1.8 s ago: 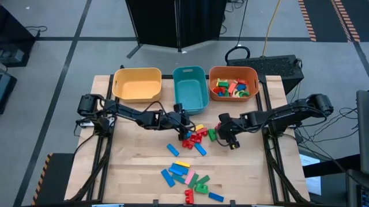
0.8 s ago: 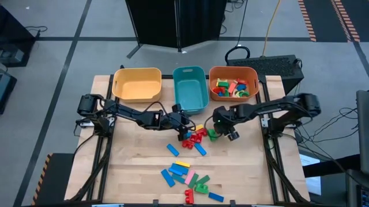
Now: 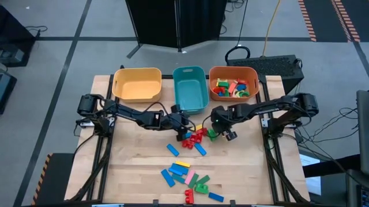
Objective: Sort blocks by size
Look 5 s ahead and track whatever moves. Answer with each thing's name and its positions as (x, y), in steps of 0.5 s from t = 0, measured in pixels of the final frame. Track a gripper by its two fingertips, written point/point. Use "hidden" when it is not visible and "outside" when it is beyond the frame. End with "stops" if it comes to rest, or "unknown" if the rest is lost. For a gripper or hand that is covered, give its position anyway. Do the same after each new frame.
red toy brick: hidden hidden (191, 93) (186, 88) (183, 93) (184, 96) stops
robot's left gripper: (190, 117)/(191, 126) (187, 118)/(188, 128) (181, 114)/(183, 123) (177, 109)/(179, 118) (172, 108)/(175, 117) (172, 114)/(174, 123) (177, 122)/(177, 131) (179, 126)/(179, 135) (181, 129)/(180, 138) stops
robot's right gripper: (219, 127)/(219, 126) (202, 112)/(202, 111) (191, 92)/(191, 92) (184, 87)/(184, 86) (184, 89)/(185, 87) (185, 86)/(187, 81) (192, 102)/(192, 97) (199, 127)/(197, 122) (203, 137)/(201, 129) stops

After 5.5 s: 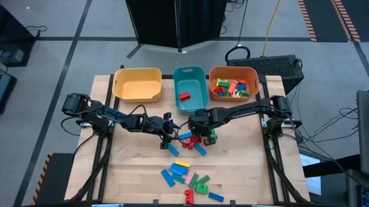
robot's left gripper: (181, 129)/(180, 138) (181, 129)/(180, 138) (181, 129)/(180, 138) (181, 129)/(180, 138) (181, 129)/(180, 138) (181, 129)/(180, 138) (181, 129)/(180, 138) (181, 129)/(180, 138) (181, 125)/(181, 134) (180, 112)/(182, 121) (178, 107)/(181, 116)
robot's right gripper: (201, 131)/(201, 129) (200, 134)/(199, 128) (199, 132)/(198, 129) (199, 131)/(198, 128) (200, 131)/(199, 126) (200, 130)/(199, 128) (200, 129)/(200, 127) (192, 108)/(192, 106) (190, 92)/(190, 90) (189, 89)/(190, 86) (194, 88)/(197, 81)

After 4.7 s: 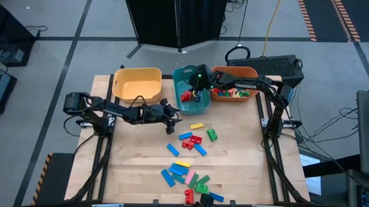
red toy brick: (189, 95) (190, 103) stops
green toy brick: (212, 135) (212, 135) (212, 135) (212, 135) (215, 136) (217, 136) hidden hidden hidden (218, 138) (220, 137)
robot's left gripper: (180, 111)/(182, 119) (176, 105)/(179, 113) (178, 107)/(181, 115) (180, 111)/(183, 119) (181, 112)/(183, 121) (181, 113)/(183, 121) (181, 114)/(183, 122) (180, 118)/(182, 126) stops
robot's right gripper: (188, 90)/(190, 85) (204, 97)/(206, 91) (209, 131)/(210, 124) (209, 133)/(212, 128) (208, 133)/(211, 128) (211, 134)/(213, 130) (217, 135)/(220, 130) (216, 136)/(221, 132) (212, 137)/(222, 130) (213, 140)/(221, 134) (217, 140)/(221, 137)

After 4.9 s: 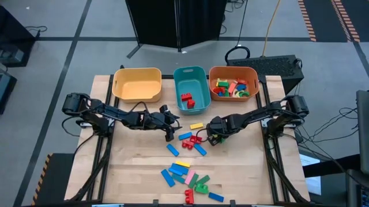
green toy brick: (220, 137) hidden hidden (191, 89) (190, 91) (197, 102) stops
robot's left gripper: (180, 118)/(182, 127) (180, 118)/(182, 126) (180, 119)/(182, 127) (180, 119)/(182, 128) (180, 119)/(182, 128) (180, 119)/(182, 128) (179, 120)/(181, 128) (179, 121)/(181, 129) (180, 121)/(181, 130) (180, 122)/(181, 131) (180, 125)/(181, 134)
robot's right gripper: (216, 139)/(221, 136) (209, 135)/(214, 131) (197, 108)/(201, 104) (188, 91)/(192, 88) (186, 91)/(190, 88) (185, 91)/(189, 86) (186, 90)/(190, 83) (189, 106)/(192, 97) (189, 120)/(191, 110) (194, 126)/(197, 117) (196, 138)/(198, 129)

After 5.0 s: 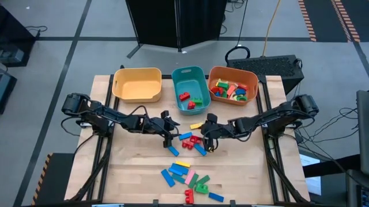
red toy brick: (196, 139) (196, 139) (195, 139) (194, 139) (192, 130) (189, 105) (188, 92) (185, 92) (185, 95) stops
robot's left gripper: (180, 125)/(181, 134) (180, 125)/(181, 134) (180, 125)/(181, 134) (180, 126)/(181, 135) (179, 129)/(180, 138) (180, 126)/(181, 135) (180, 125)/(181, 135) (179, 125)/(180, 134) (183, 120)/(184, 129) (190, 117)/(191, 125) (187, 111)/(190, 119)
robot's right gripper: (196, 138)/(198, 129) (194, 145)/(194, 136) (194, 144)/(195, 135) (194, 142)/(195, 137) (190, 133)/(191, 128) (187, 110)/(188, 105) (185, 93)/(187, 89) (183, 95)/(186, 91) (182, 93)/(185, 87) (196, 93)/(200, 86) (212, 106)/(216, 99)

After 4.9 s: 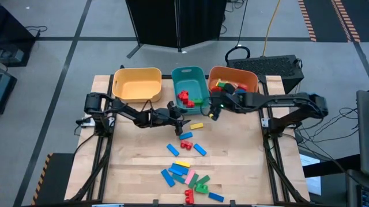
red toy brick: (186, 145) (186, 145) (186, 145) (186, 144) (186, 143) (185, 143) (186, 127) (191, 95) (191, 87) (188, 90) (191, 90)
robot's left gripper: (187, 111)/(190, 119) (187, 112)/(190, 119) (185, 119)/(187, 127) (180, 133)/(179, 143) (179, 135)/(178, 145) (179, 134)/(178, 144) (178, 134)/(177, 143) (180, 133)/(180, 142) (180, 128)/(180, 138) stops
robot's right gripper: (209, 103)/(213, 96) (209, 124)/(212, 116) (195, 138)/(197, 130) (186, 146)/(187, 138) (186, 146)/(187, 139) (186, 144)/(187, 140) (186, 133)/(187, 128) (189, 98)/(191, 95) (187, 88)/(190, 84) (186, 91)/(189, 87) (188, 92)/(191, 87)

